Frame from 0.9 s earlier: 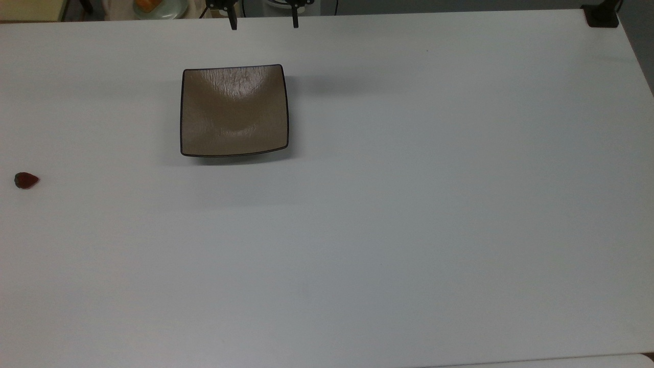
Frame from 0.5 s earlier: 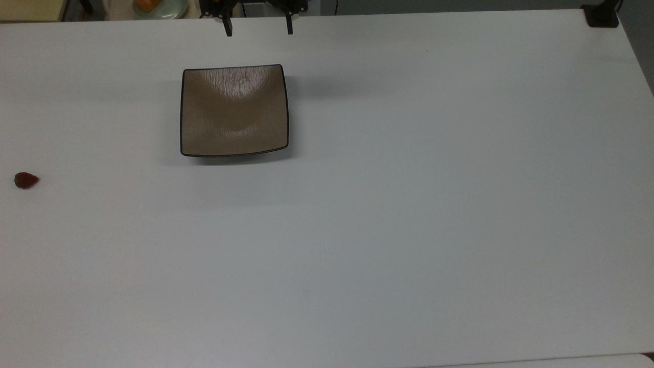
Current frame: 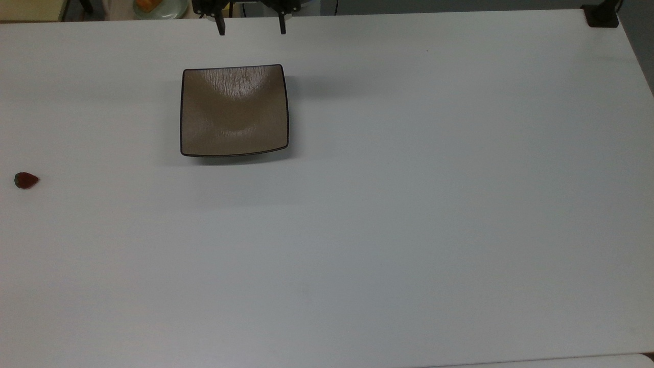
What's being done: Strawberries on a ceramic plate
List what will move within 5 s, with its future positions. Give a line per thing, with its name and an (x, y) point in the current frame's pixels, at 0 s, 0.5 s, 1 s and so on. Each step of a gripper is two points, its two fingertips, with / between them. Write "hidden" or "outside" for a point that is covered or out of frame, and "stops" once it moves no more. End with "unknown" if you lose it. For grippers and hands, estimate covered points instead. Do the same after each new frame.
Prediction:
gripper: (225, 32)/(280, 31) (195, 30)/(252, 31) (179, 39)/(236, 42) (132, 44)/(186, 52) (66, 89)/(116, 102) (7, 99)/(56, 112) outside/(18, 141) outside/(33, 176) (3, 174)/(39, 192) (14, 185)/(31, 193) (15, 187)/(28, 193)

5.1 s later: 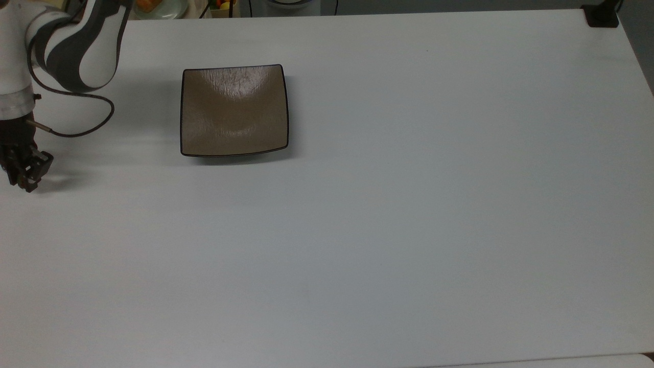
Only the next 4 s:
red strawberry: (25, 181) (67, 136) (139, 96) (220, 87) (233, 93) (233, 109) (238, 111) stops
gripper: (17, 186)/(30, 192) (60, 133)/(75, 137) (134, 100)/(150, 101) (218, 92)/(234, 91) (227, 102)/(242, 101) (223, 125)/(238, 124) (215, 125)/(257, 122) (219, 81)/(272, 84) (227, 22)/(283, 22)

